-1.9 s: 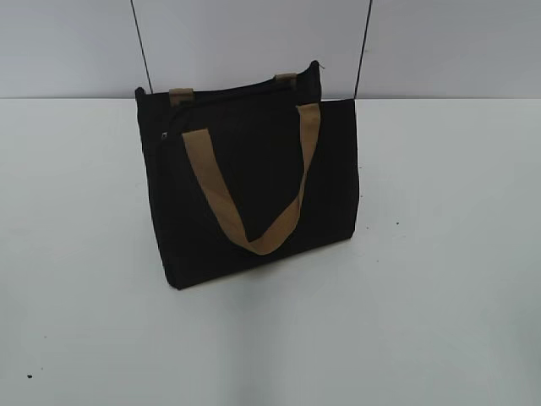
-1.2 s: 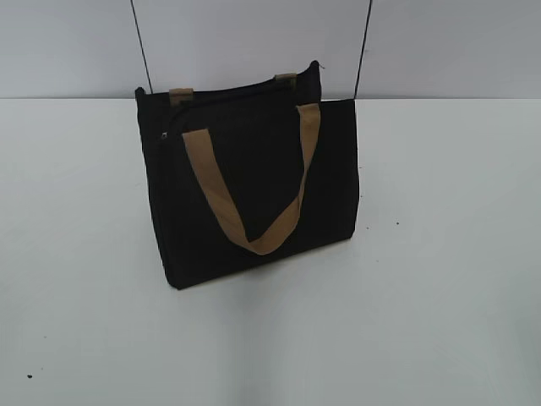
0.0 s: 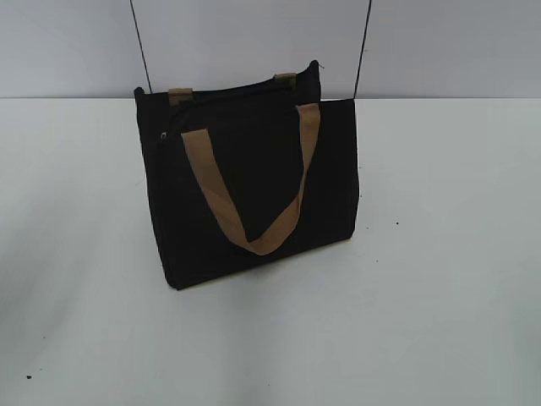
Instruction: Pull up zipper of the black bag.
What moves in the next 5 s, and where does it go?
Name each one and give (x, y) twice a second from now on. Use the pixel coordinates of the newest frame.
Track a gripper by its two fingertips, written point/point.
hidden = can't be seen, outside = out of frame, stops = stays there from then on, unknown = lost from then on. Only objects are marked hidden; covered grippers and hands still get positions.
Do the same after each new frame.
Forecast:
metal zipper pull: (164, 135) (164, 135) (164, 135) (164, 135) (165, 134) (161, 132) (143, 120) (136, 114) (137, 114) (136, 112) (152, 119)
robot's left gripper: outside (65, 177)/(93, 196) (116, 190)/(129, 209) (151, 180)/(162, 198) (167, 183)/(178, 202) (168, 191)/(172, 197) (168, 173)/(169, 174) (165, 157)/(166, 159) (166, 160)/(167, 162) (166, 160)/(167, 161) (164, 147)/(165, 149)
robot's right gripper: outside outside outside outside outside outside outside (482, 48)/(501, 33) (191, 48)/(220, 46) (112, 87)/(145, 84) (116, 99)/(149, 98)

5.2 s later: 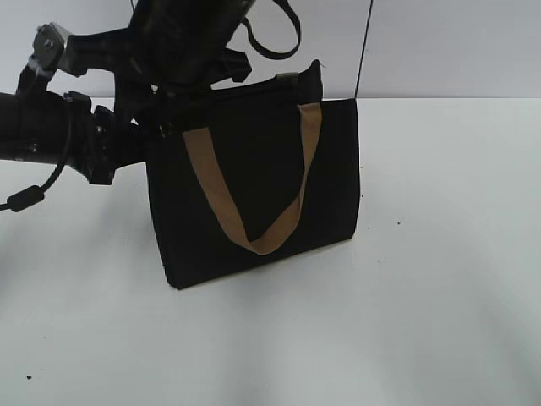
metal zipper pull: (161, 123) (164, 123) (168, 124) (169, 120) (166, 106) (188, 109) (229, 100) (280, 93) (303, 91) (297, 94) (297, 94)
robot's left gripper: (165, 146)/(166, 148) (166, 146)/(167, 147) (168, 146)/(169, 147) (168, 145)/(169, 146) (152, 155)/(153, 156) (139, 173)/(140, 174) (98, 161)/(99, 162) (81, 151)/(83, 152) (81, 149)/(88, 153) (22, 117)/(57, 127) outside
robot's right gripper: (119, 118)/(151, 117) (140, 120)/(170, 117) (151, 123)/(180, 119) (160, 122)/(168, 121) (166, 102)/(166, 102) (198, 106)/(198, 106) (231, 100)/(231, 100) (305, 92)/(305, 92) (302, 72)/(323, 65) (350, 21)/outside (534, 17)/outside

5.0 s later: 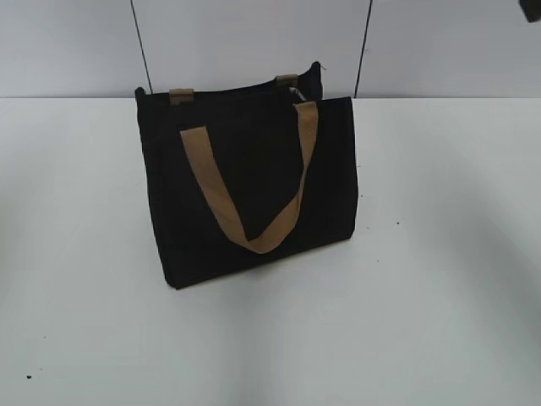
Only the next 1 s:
robot's right gripper: (522, 13)/outside outside outside

